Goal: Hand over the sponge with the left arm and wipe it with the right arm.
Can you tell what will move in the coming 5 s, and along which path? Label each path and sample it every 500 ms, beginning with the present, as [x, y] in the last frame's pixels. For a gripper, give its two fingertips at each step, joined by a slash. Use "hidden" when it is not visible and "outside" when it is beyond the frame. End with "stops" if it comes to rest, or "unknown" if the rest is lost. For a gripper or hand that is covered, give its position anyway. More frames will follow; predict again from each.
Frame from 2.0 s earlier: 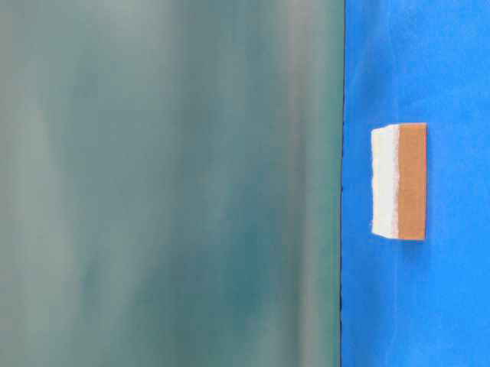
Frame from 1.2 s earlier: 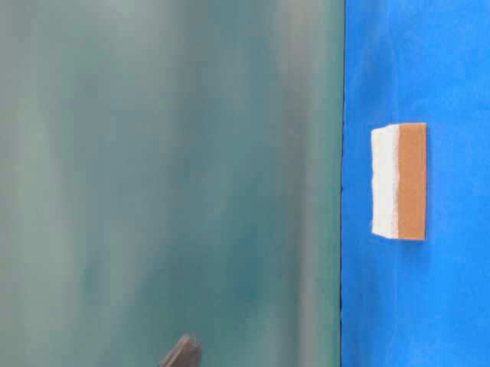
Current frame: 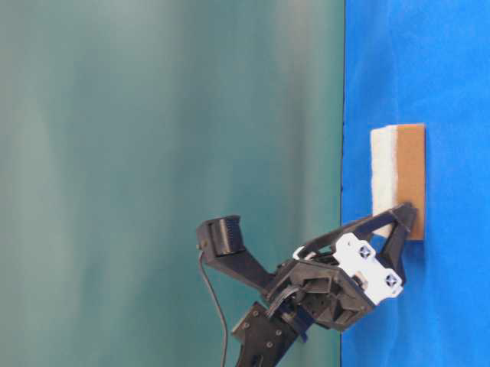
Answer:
brown and white sponge: [398, 182] [391, 179] [316, 173] [287, 174] [281, 175] [284, 177] [291, 181] [292, 179] [294, 178] [294, 175] [292, 170]
left gripper: [413, 207]/[402, 208] [398, 205]/[387, 206] [317, 204]/[323, 206] [289, 212]/[300, 211] [285, 216]/[297, 213] [288, 218]/[301, 215] [292, 221]/[303, 217] [288, 221]/[293, 216] [283, 220]/[282, 216] [257, 242]/[251, 237] [193, 302]/[184, 296]
right gripper: outside outside outside outside outside [209, 111]/[217, 104] [256, 162]/[264, 154] [268, 161]/[275, 154] [279, 160]/[286, 154] [287, 157]/[293, 152] [289, 151]/[295, 146]

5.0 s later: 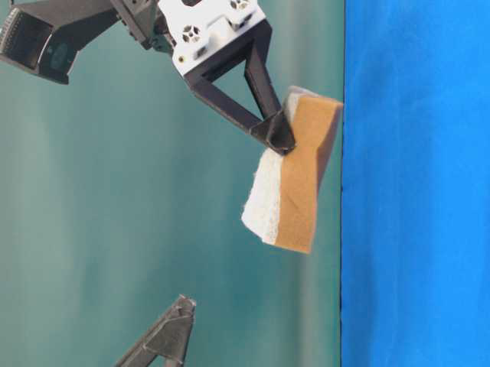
brown and white sponge: [292, 170] [412, 174] [488, 167] [452, 163] [431, 162] [471, 178] [479, 203] [430, 145] [436, 149] [478, 160] [476, 161]
right gripper: [289, 151]/[296, 146] [405, 152]/[397, 145] [488, 147]/[484, 139] [449, 148]/[443, 141] [430, 148]/[422, 142] [485, 144]/[473, 137] [478, 127]/[476, 119] [426, 133]/[418, 128] [439, 133]/[429, 129] [488, 141]/[476, 135] [477, 145]/[470, 138]

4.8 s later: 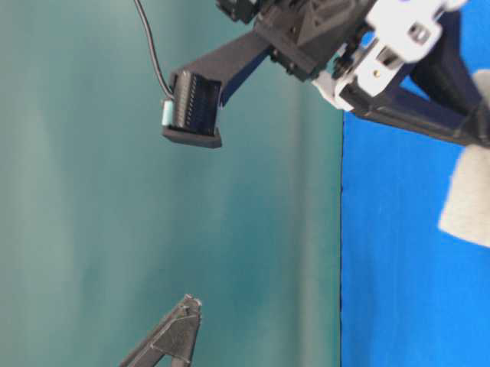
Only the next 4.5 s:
brown and white sponge: [485, 162] [461, 160] [437, 158] [442, 161] stops
left gripper: [198, 302]/[188, 296] [199, 302]/[189, 296] [199, 302]/[189, 296] [199, 302]/[189, 296] [199, 302]/[189, 296] [199, 302]/[189, 296] [178, 314]/[167, 308] outside outside outside
right gripper: [488, 144]/[482, 138] [460, 145]/[452, 139] [431, 146]/[423, 141] [442, 151]/[420, 142] [376, 140]/[356, 134] [329, 132]/[311, 131] [277, 116]/[261, 118] [171, 15]/[178, 10] outside outside

